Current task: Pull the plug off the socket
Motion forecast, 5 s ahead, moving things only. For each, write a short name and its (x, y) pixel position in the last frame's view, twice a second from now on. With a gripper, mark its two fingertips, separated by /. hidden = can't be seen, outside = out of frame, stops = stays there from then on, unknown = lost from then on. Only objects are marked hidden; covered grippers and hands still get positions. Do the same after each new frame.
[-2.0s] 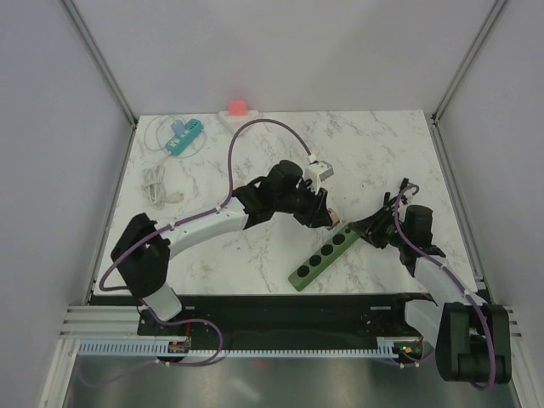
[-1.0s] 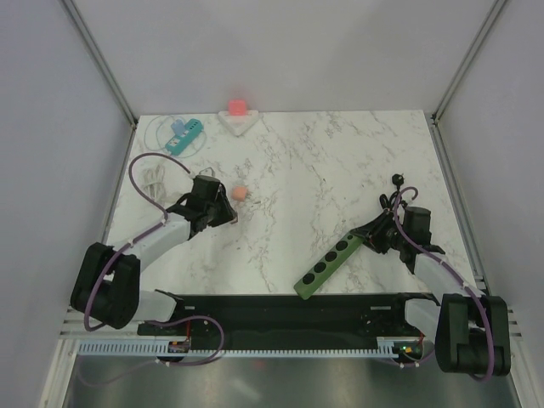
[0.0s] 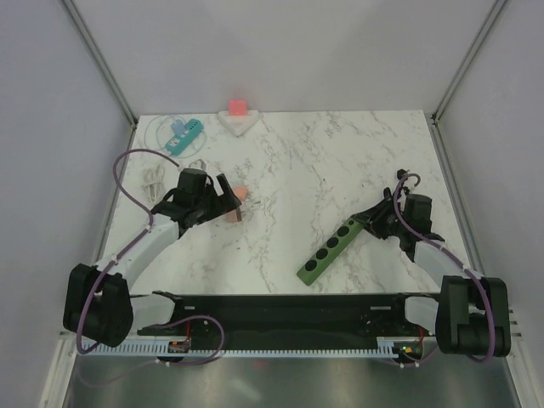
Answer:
green power strip: (332, 250) (335, 240) (338, 231) stops
pink cube plug: (237, 107) (237, 107) (237, 107) (237, 107) (237, 107) (237, 107) (237, 107) (237, 107) (241, 107) (268, 147) (303, 181)
white triangular socket: (238, 122) (238, 122) (238, 122) (238, 122) (238, 122) (238, 122) (238, 122) (238, 122) (241, 122) (265, 161) (294, 192)
robot's left gripper: (216, 213)/(240, 203) (241, 220)/(265, 218) (237, 215)/(262, 216) (236, 204)/(262, 203) (224, 144)/(249, 138) (204, 122)/(223, 116) (227, 133)/(238, 118) (234, 139)/(239, 123) (238, 132)/(239, 127) (253, 168)/(257, 163) (276, 194)/(282, 192)
robot's right gripper: (354, 216)/(358, 222) (353, 185)/(358, 189) (349, 193)/(360, 201) (343, 202)/(366, 212) (346, 217)/(371, 223) (337, 220)/(362, 222) (334, 220)/(358, 221) (334, 220)/(358, 221) (334, 220)/(358, 221) (323, 199)/(338, 200) (303, 198)/(321, 197)

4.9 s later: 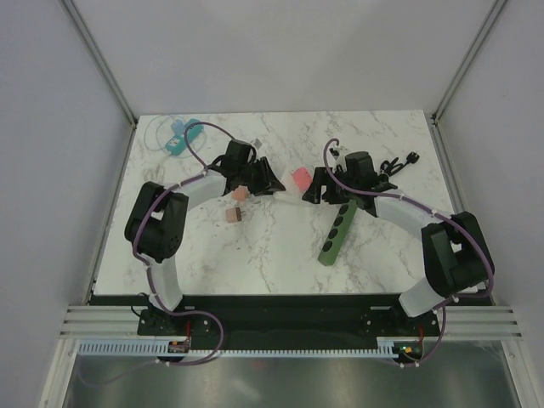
pink cube plug: (302, 178) (309, 191) (313, 188) (326, 171) (336, 177) (339, 191) (322, 201) (279, 214) (256, 221) (252, 224) (252, 224)
white triangular socket: (292, 190) (300, 201) (300, 201) (300, 200) (307, 198) (320, 193) stops
robot's left gripper: (277, 192)/(282, 189) (283, 200)/(288, 198) (284, 200)/(290, 198) (280, 197)/(286, 196) (291, 189)/(297, 188) (310, 185)/(316, 184) (287, 189)/(309, 185) (207, 178)/(229, 167) (187, 188)/(208, 174) (188, 189)/(208, 175) (182, 168)/(203, 156)
robot's right gripper: (304, 197)/(322, 196) (302, 191)/(313, 190) (309, 190)/(313, 190) (319, 170)/(323, 170) (332, 174)/(336, 174) (334, 190)/(338, 190) (327, 199)/(331, 199) (267, 212)/(271, 211) (244, 216)/(253, 214) (246, 214)/(267, 207) (267, 206)/(291, 196)

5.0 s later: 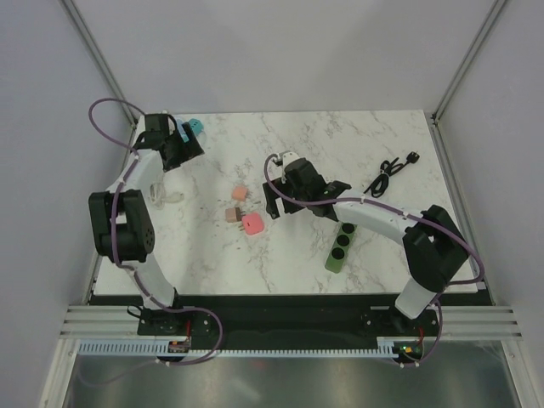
teal power strip: (184, 137) (184, 137) (184, 137) (184, 136) (188, 133) (189, 133) (190, 133) (190, 133) (192, 130) (201, 142) (224, 165)
robot's left gripper: (180, 164)/(202, 152) (160, 132)/(182, 125) (164, 129)/(184, 122) (176, 132)/(184, 127) (187, 140)/(187, 140) (181, 143)/(197, 136) (180, 129)/(194, 125) (175, 126)/(195, 122) (186, 122)/(191, 121) (194, 136)/(200, 135) (217, 161)/(223, 159)
robot's right gripper: (268, 209)/(292, 199) (278, 222)/(301, 212) (277, 217)/(300, 208) (275, 217)/(298, 210) (266, 216)/(288, 210) (260, 212)/(281, 207) (271, 208)/(293, 205) (275, 207)/(296, 205) (274, 207)/(295, 205) (263, 193)/(282, 194) (239, 168)/(255, 173)

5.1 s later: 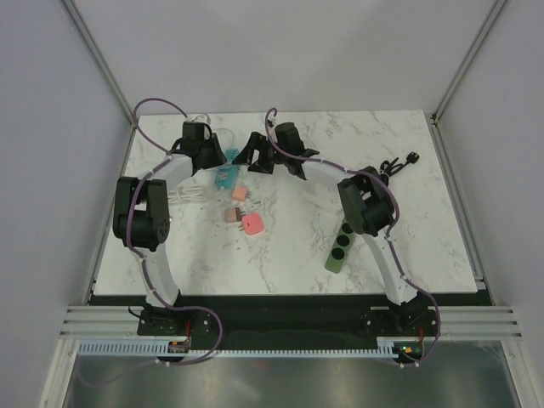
teal power strip: (228, 168) (230, 169) (227, 168) (224, 167) (220, 166) (219, 165) (217, 164) (218, 164) (226, 166) stops
light blue charger plug: hidden hidden hidden hidden (228, 145) (203, 107) (161, 60) (141, 40) (146, 37) (150, 38) (153, 39)
robot's left gripper: (220, 162)/(226, 160) (223, 162)/(229, 161) (221, 163)/(227, 162) (218, 163)/(225, 162) (229, 150)/(236, 149) (202, 115)/(210, 114) (156, 63)/(166, 61) (137, 40)/(149, 39) (142, 41)/(155, 42) (148, 41)/(160, 42) (150, 42)/(162, 42)
robot's right gripper: (235, 163)/(250, 169) (233, 162)/(240, 168) (230, 163)/(233, 167) (227, 161)/(230, 166) (222, 159)/(226, 164) (222, 158)/(226, 163) (220, 157)/(223, 162) (214, 151)/(225, 161) (233, 135)/(253, 133) (180, 181)/(193, 164) (189, 173)/(199, 165)

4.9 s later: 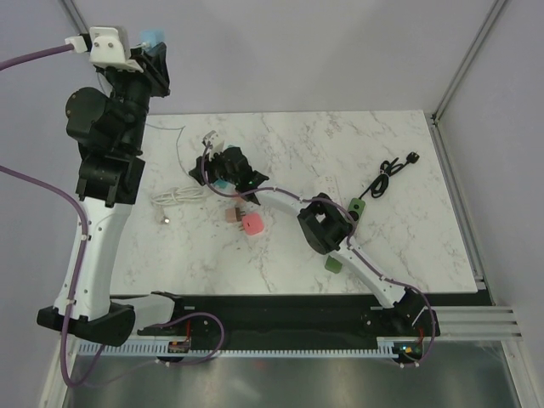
light blue charger plug: (153, 39) (150, 38) (150, 39) (156, 44) (192, 70) (223, 96) (236, 99) (262, 160) (275, 198) stops
robot's left gripper: (150, 42)/(162, 42) (148, 42)/(160, 42) (149, 42)/(161, 43) (149, 42)/(161, 43) (168, 55)/(178, 55) (222, 102)/(230, 102) (233, 99)/(240, 98) (269, 178)/(275, 176) (272, 200)/(278, 197) (266, 201)/(279, 197) (283, 191)/(292, 188)
robot's right gripper: (189, 173)/(199, 165) (184, 182)/(194, 173) (163, 205)/(169, 192) (170, 222)/(167, 217) (205, 211)/(198, 207) (240, 195)/(251, 191) (234, 216)/(248, 209) (300, 198)/(322, 191) (315, 221)/(338, 214) stops

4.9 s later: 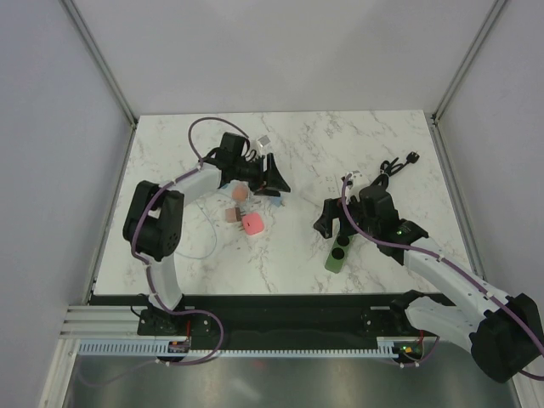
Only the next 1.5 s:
robot's left gripper: (280, 194)/(290, 190) (279, 181)/(291, 186) (243, 227)/(256, 234) (232, 225)/(239, 236)
robot's right gripper: (315, 225)/(338, 219) (314, 225)/(337, 223) (333, 223)/(351, 223) (343, 219)/(358, 224)

